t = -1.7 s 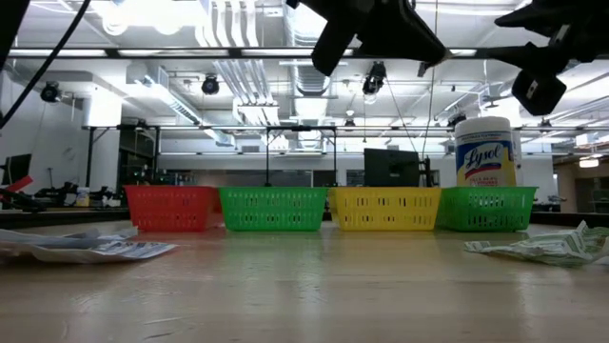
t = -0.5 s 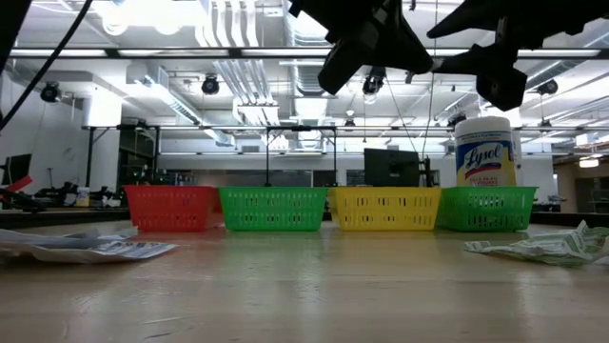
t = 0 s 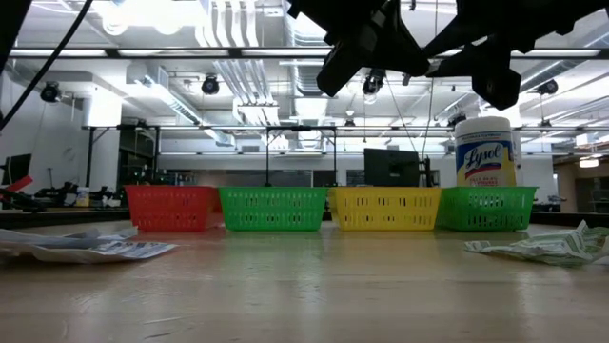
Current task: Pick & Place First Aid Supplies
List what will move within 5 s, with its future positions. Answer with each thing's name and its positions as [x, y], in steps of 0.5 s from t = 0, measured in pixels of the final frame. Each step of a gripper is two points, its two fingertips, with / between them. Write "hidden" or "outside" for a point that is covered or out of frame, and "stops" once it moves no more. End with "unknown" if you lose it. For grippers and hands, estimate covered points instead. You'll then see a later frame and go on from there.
small white packet: [422, 67] [422, 67] [423, 72] [431, 101] [448, 146] [470, 171] [471, 173] [476, 176] [481, 178] hidden hidden
robot's left gripper: [412, 62]/[412, 62] [412, 62]/[412, 62] [411, 62]/[411, 63] [362, 116]/[361, 127] [290, 197]/[284, 208] [303, 131]/[299, 136] [251, 63]/[246, 56] [201, 49]/[192, 40] [186, 56]/[176, 46] stops
robot's right gripper: [421, 59]/[423, 75] [421, 67]/[421, 68] [422, 70]/[422, 70] [430, 99]/[430, 99] [451, 147]/[451, 147] [470, 170]/[470, 170] [472, 173]/[472, 173] [469, 174]/[473, 177] [484, 178]/[490, 180] [468, 171]/[471, 173] [474, 202]/[476, 202]

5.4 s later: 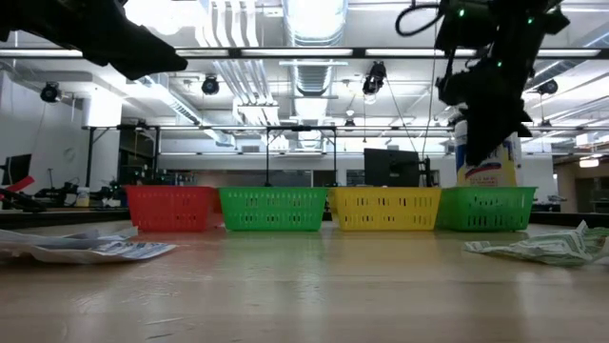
robot's left gripper: [185, 56]/[176, 46] [185, 58]/[175, 48] [184, 58]/[175, 48] [184, 58]/[175, 48] [184, 58]/[175, 48] [184, 59]/[174, 50] [183, 62]/[173, 53] [182, 69]/[172, 61] [178, 82]/[168, 76] stops
robot's right gripper: [468, 165]/[471, 166] [542, 128]/[542, 132] outside outside/[601, 144] [581, 164]/[566, 168] [578, 186]/[542, 196] [580, 230]/[547, 233] [562, 223]/[544, 233] [548, 218]/[540, 231] [547, 239]/[532, 248] [542, 239]/[528, 247]

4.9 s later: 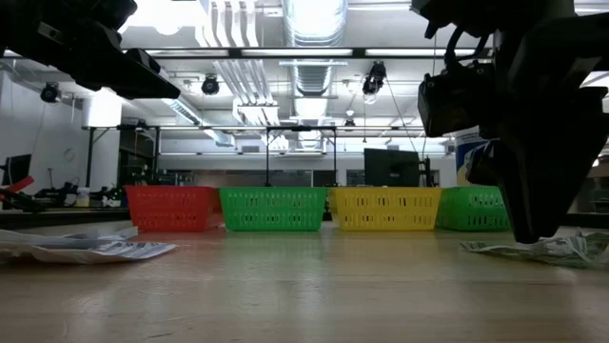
wrapped bandage strip: [546, 245] [546, 245] [546, 245] [547, 247] [547, 246] [541, 241] [518, 220] [498, 183] [461, 146] [373, 119] [348, 110]
wrapped bandage strip: [501, 250] [501, 250] [501, 250] [502, 250] [497, 248] [488, 240] [469, 219] [470, 235] [471, 249] stops
robot's right gripper: [542, 239]/[528, 247] [542, 240]/[528, 247] [535, 242]/[523, 248] [546, 254]/[530, 260] [538, 260]/[522, 260] [527, 250]/[519, 251] [517, 216]/[515, 217] [517, 207]/[517, 207] [453, 123]/[452, 123] [370, 105]/[370, 105] [358, 105]/[358, 105]

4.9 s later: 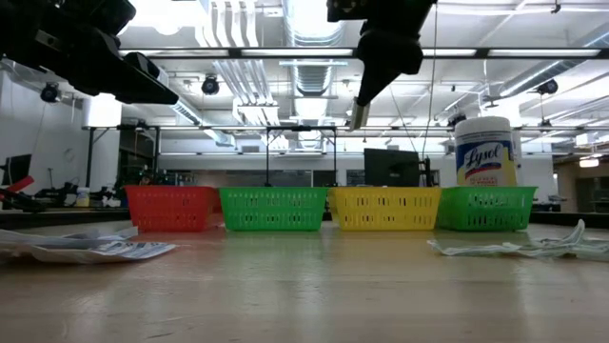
wrapped bandage strip: [359, 113] [306, 94] [253, 75] [230, 74] [217, 76] [217, 73] [217, 69] [217, 67] [210, 102] [202, 145] hidden
robot's left gripper: [177, 89]/[166, 84] [177, 89]/[166, 84] [179, 86]/[168, 80] [192, 73]/[183, 66] [213, 72]/[208, 68] [226, 71]/[224, 67] [225, 72]/[225, 72] [225, 72]/[225, 72] [217, 103]/[217, 103] [204, 151]/[204, 151] [192, 170]/[192, 170]
robot's right gripper: [361, 104]/[361, 104] [329, 102]/[329, 102] [261, 64]/[261, 64] [233, 70]/[233, 70] [225, 63]/[225, 63] [218, 52]/[218, 52] [218, 51]/[218, 51] [224, 59]/[224, 59] [253, 92]/[256, 94] [324, 123]/[321, 124] [397, 119]/[383, 121]

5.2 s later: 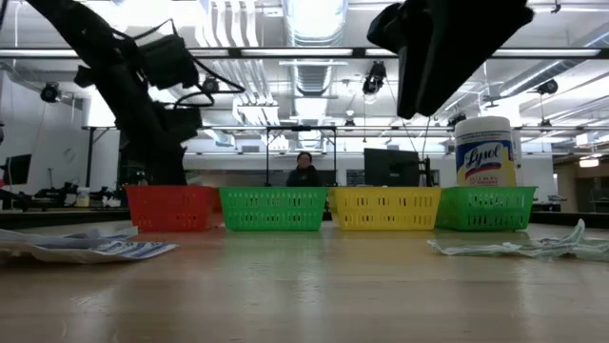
wrapped bandage strip: [471, 249] [471, 249] [471, 249] [471, 249] [471, 249] [470, 249] [468, 249] [453, 236] [379, 178] [306, 120] [251, 55]
robot's left gripper: [189, 187]/[189, 187] [198, 204]/[198, 204] [189, 205]/[195, 205] [197, 156]/[201, 149] [223, 78]/[219, 62] [218, 35]/[206, 15] [215, 31]/[201, 11] [215, 30]/[201, 10] [210, 46]/[196, 27] [205, 70]/[190, 51] [213, 73]/[201, 56]
robot's right gripper: [422, 116]/[406, 118] [445, 112]/[428, 115] [454, 111]/[433, 114] [486, 151]/[462, 152] [445, 194]/[427, 193] [443, 239]/[427, 234] [445, 255]/[431, 249] [439, 253]/[434, 251] [403, 217]/[403, 217] [309, 126]/[309, 126] [228, 31]/[228, 31]

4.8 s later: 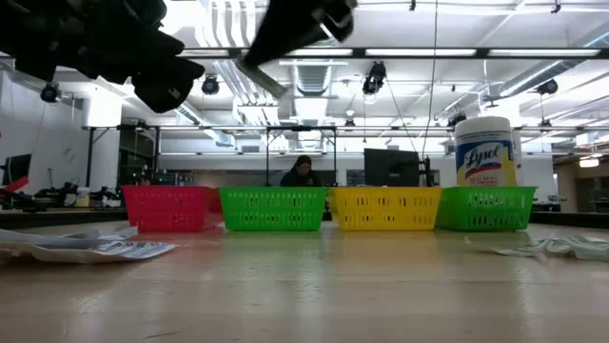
wrapped bandage strip: [261, 78] [242, 31] [247, 26] [235, 19] [233, 18] [227, 19] [225, 19] [222, 30] [215, 91] [207, 132] [200, 152]
robot's left gripper: [204, 62]/[189, 43] [223, 66]/[212, 49] [234, 55]/[228, 40] [235, 43]/[228, 27] [236, 42]/[230, 26] [241, 29]/[237, 13] [239, 29]/[239, 29] [238, 46]/[238, 46] [228, 103]/[228, 103] [206, 141]/[206, 141] [192, 173]/[192, 173]
robot's right gripper: [250, 67]/[251, 67] [242, 19]/[242, 19] [243, 11]/[243, 11] [230, 2]/[230, 2] [230, 2]/[230, 2] outside outside [215, 1]/[219, 2] [248, 37]/[260, 34] [372, 88]/[376, 81] [421, 99]/[421, 90]

